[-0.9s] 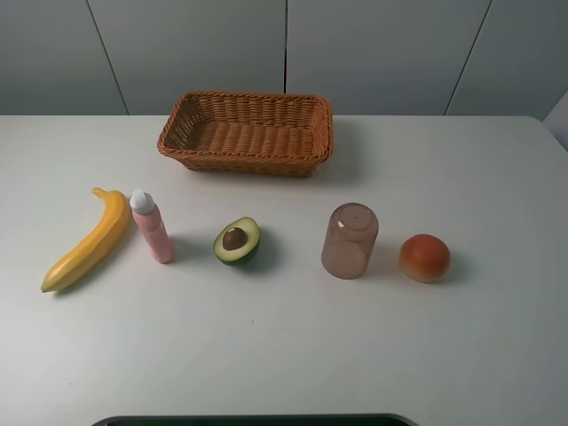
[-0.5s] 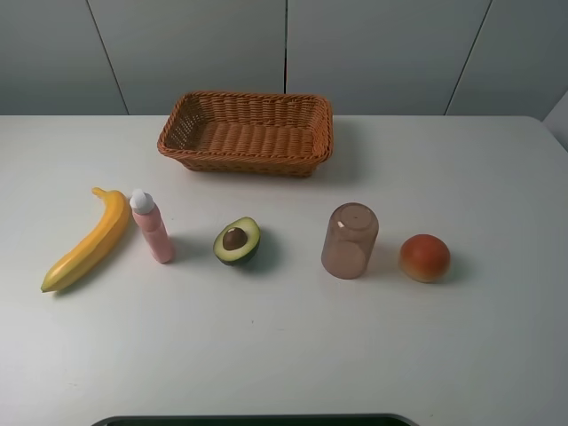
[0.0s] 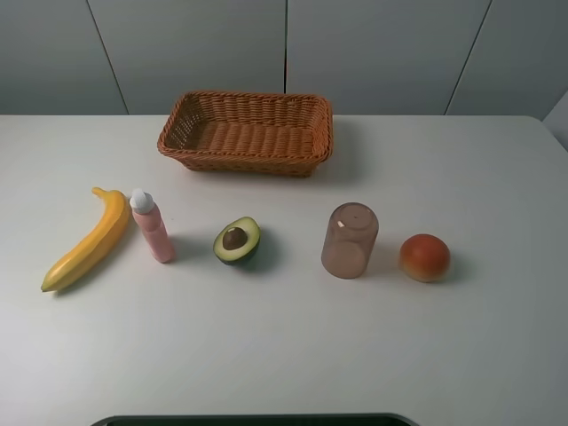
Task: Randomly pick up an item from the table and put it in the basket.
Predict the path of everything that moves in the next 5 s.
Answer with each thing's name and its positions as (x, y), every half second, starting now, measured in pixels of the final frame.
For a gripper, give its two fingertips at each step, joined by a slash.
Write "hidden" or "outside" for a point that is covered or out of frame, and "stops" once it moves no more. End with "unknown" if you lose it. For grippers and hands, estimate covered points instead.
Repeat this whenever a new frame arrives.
halved avocado with pit: (237, 241) (237, 241) (237, 241) (237, 241) (237, 241) (237, 241) (237, 241) (237, 229) (237, 183) (237, 138) (237, 114)
black robot gripper: outside outside outside (255, 144)/(326, 118) (224, 212)/(292, 186) (216, 247)/(281, 224) (206, 262)/(269, 241) (207, 255)/(267, 235) (211, 204)/(264, 186) (215, 154)/(262, 137) (217, 128)/(260, 112)

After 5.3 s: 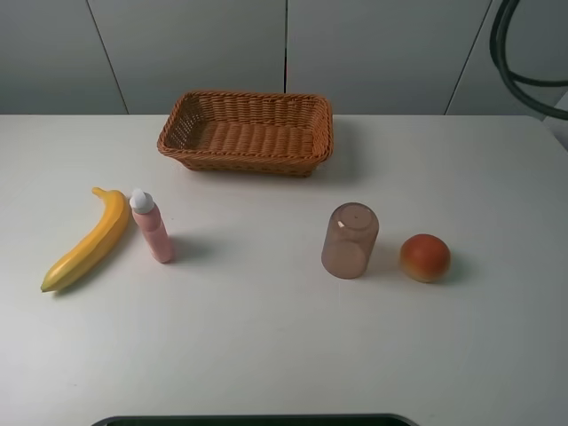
halved avocado with pit: hidden (278, 95) (275, 124) (276, 129) stops
black robot gripper: outside (268, 105)/(292, 95) (259, 131)/(293, 119) (256, 133)/(298, 118) outside outside outside outside outside outside outside

